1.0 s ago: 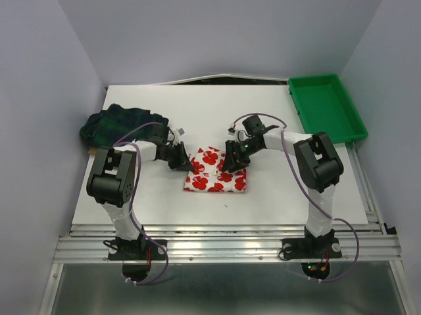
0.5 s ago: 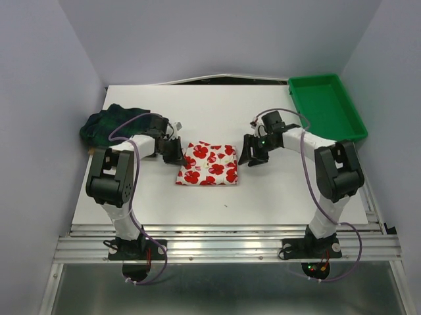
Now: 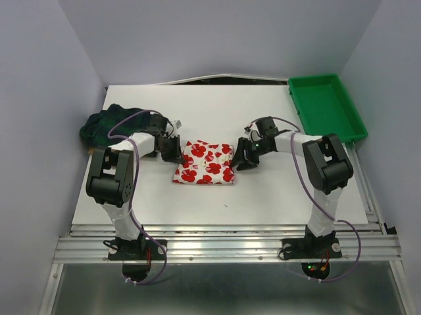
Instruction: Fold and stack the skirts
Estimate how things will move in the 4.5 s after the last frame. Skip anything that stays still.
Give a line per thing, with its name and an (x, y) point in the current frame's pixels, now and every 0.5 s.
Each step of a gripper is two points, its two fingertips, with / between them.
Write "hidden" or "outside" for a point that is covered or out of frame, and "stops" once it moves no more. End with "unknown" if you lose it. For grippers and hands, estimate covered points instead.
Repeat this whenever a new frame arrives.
red floral white skirt: (205, 163) (205, 163) (204, 162) (199, 152) (170, 119) (134, 121) (127, 123) (121, 122) stops
robot's left gripper: (184, 162)/(184, 162) (184, 163)/(184, 163) (183, 163)/(183, 163) (177, 147)/(177, 147) (148, 112)/(148, 112) (109, 114)/(109, 114) (100, 121)/(100, 121) (90, 119)/(98, 118) (67, 100)/(92, 100) (141, 88)/(163, 98)
robot's right gripper: (230, 166)/(237, 169) (233, 163)/(241, 169) (230, 167)/(234, 170) (225, 161)/(225, 161) (196, 130)/(196, 130) (162, 130)/(162, 130) (159, 129)/(165, 129) (172, 128)/(186, 128) (207, 120)/(222, 119) (258, 129)/(275, 129)

